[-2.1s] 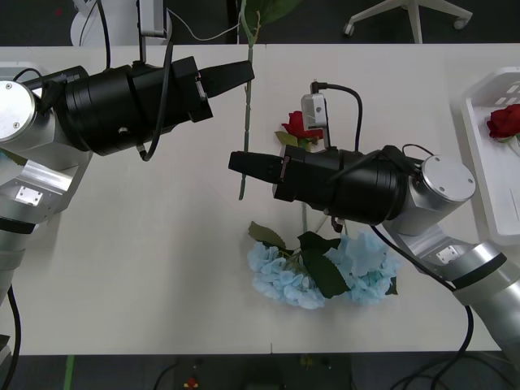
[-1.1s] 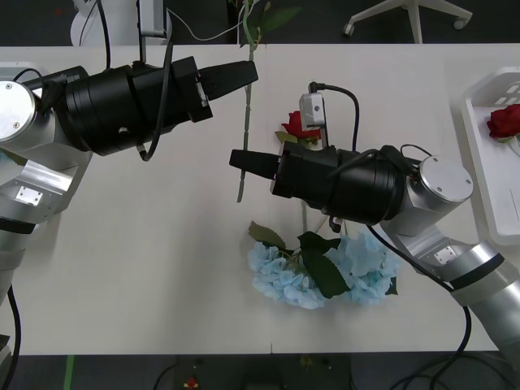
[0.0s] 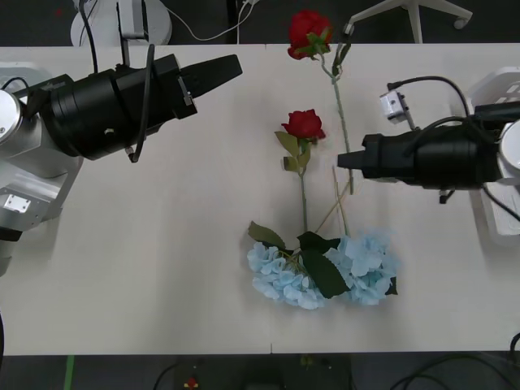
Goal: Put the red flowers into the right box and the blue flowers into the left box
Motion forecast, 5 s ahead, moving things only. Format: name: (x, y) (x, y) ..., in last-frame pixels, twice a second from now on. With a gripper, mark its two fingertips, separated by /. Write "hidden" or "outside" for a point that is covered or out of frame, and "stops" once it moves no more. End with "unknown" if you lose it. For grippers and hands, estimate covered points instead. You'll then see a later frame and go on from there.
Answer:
red rose: (324, 83) (491, 63) hidden hidden hidden hidden hidden hidden hidden hidden hidden
robot's left gripper: (235, 62)/(228, 66) (124, 130)/(116, 107) (65, 168)/(62, 128) (57, 174)/(53, 130) (63, 177)/(59, 130) stops
robot's right gripper: (342, 160)/(342, 160) outside outside outside outside (514, 151)/outside (428, 148)/(444, 181) (380, 166)/(374, 197) (377, 194)/(364, 220) (367, 206)/(353, 230) (359, 216)/(346, 239)

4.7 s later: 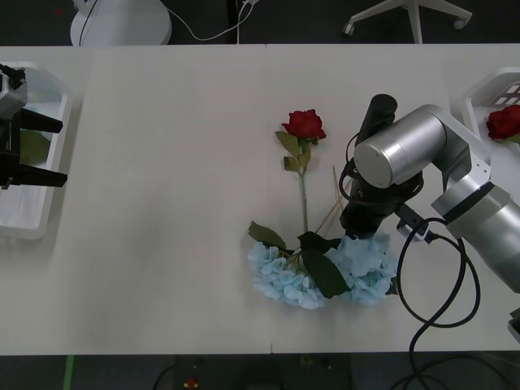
red rose: (301, 163) (301, 163) (301, 163) (301, 163) (301, 163) (297, 176) (318, 173) (322, 175) (314, 181) stops
blue hydrangea: (357, 253) (357, 253) (357, 253) (357, 254) (358, 255) (366, 254) (407, 211) (416, 164) (390, 118) (320, 52) (253, 31)
blue hydrangea: (292, 260) (292, 260) (292, 260) (292, 260) (292, 261) (292, 263) (315, 252) (355, 268) (396, 299) stops
robot's right gripper: (365, 211)/(351, 234) (357, 216)/(344, 240) (352, 216)/(339, 240) (345, 216)/(331, 239) (347, 226)/(336, 245) (342, 237)/(342, 238) (371, 206)/(371, 207) (405, 183)/(406, 184) (401, 141)/(401, 141) (334, 76)/(334, 76) (239, 56)/(239, 56)

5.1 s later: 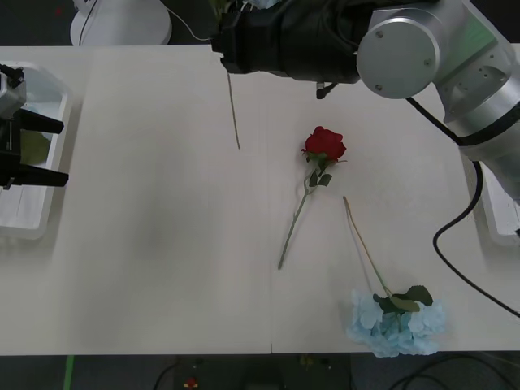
blue hydrangea: (240, 28) (158, 31) (147, 34) (135, 36) (123, 39) (123, 38) (83, 38) (24, 39) hidden hidden (18, 102)
robot's left gripper: (65, 177)/(61, 131) (59, 158)/(60, 122) (86, 137)/(100, 127) (146, 134)/(155, 128) (150, 126)/(150, 126) (150, 126)/(150, 126) (95, 125)/(95, 125) outside outside outside outside
robot's right gripper: (216, 41)/(217, 41) (128, 40)/(128, 40) (99, 38)/(99, 38) (93, 48)/(93, 48) (92, 47)/(93, 46) (70, 49)/(108, 43) (107, 42)/(152, 39) (223, 68)/(256, 94) (297, 105)/(319, 148) (320, 152)/(320, 200) (371, 175)/(359, 211)

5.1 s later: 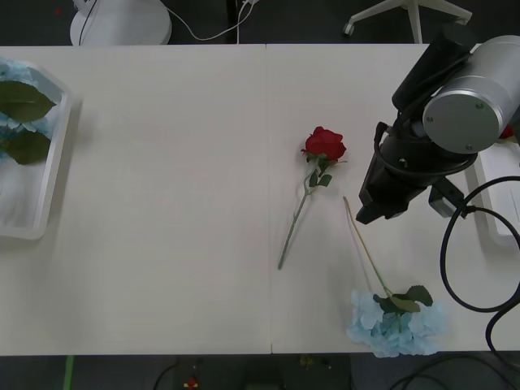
blue hydrangea: (393, 301) (393, 301) (393, 301) (393, 301) (393, 301) (393, 301) (392, 302) (398, 298) (397, 250) (389, 173) (338, 92)
robot's left gripper: outside outside outside outside (66, 158)/(61, 124) (112, 172)/(109, 134) (120, 174)/(118, 136) (143, 183)/(140, 143) stops
robot's right gripper: (374, 183)/(362, 218) (385, 236)/(374, 271) (399, 247)/(386, 281) (383, 249)/(368, 281) (383, 257)/(368, 288) (378, 258)/(363, 288) (374, 268)/(369, 277) (373, 277)/(372, 277) (372, 268)/(372, 269) (385, 207)/(385, 207) (337, 115)/(338, 115)

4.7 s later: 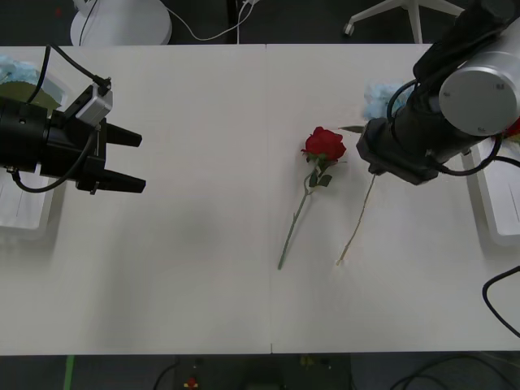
blue hydrangea: (18, 102) (18, 102) (18, 100) (20, 95) (26, 91) stops
blue hydrangea: (385, 142) (307, 59) (208, 33) (158, 42) (145, 47) (144, 46) (144, 46) (145, 43) (100, 32) (23, 15) hidden
robot's left gripper: (143, 183)/(140, 143) (143, 183)/(140, 143) (144, 171)/(141, 132) (134, 151)/(132, 122) (140, 168)/(144, 138) (167, 160)/(170, 150) (169, 155)/(169, 155) (169, 154)/(169, 154) (150, 133)/(150, 133) (2, 116)/(1, 116) outside
robot's right gripper: (375, 170)/(375, 170) (308, 82)/(308, 82) (200, 43)/(200, 43) (145, 72)/(146, 72) (141, 73)/(141, 73) (138, 72)/(138, 72) (137, 72)/(137, 72) (118, 71)/(152, 72) (151, 97)/(192, 93) (248, 152)/(289, 152) (299, 165)/(340, 170)

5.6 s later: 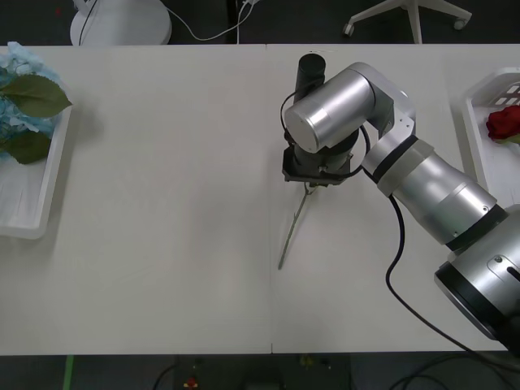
red rose: (314, 181) (314, 182) (314, 182) (314, 183) (323, 153) (466, 81) hidden hidden hidden (517, 146) (517, 146)
blue hydrangea: (27, 93) (32, 95) (37, 97) (42, 100) stops
robot's left gripper: outside outside outside outside (90, 164)/(77, 121) (100, 179)/(91, 134) (78, 176)/(79, 134) (85, 175)/(91, 141) (79, 175)/(85, 142) stops
robot's right gripper: (289, 177)/(329, 181) (283, 182)/(321, 186) (292, 186)/(326, 187) (308, 186)/(308, 186) (316, 155)/(317, 155) (466, 85)/(467, 84) outside outside outside outside outside

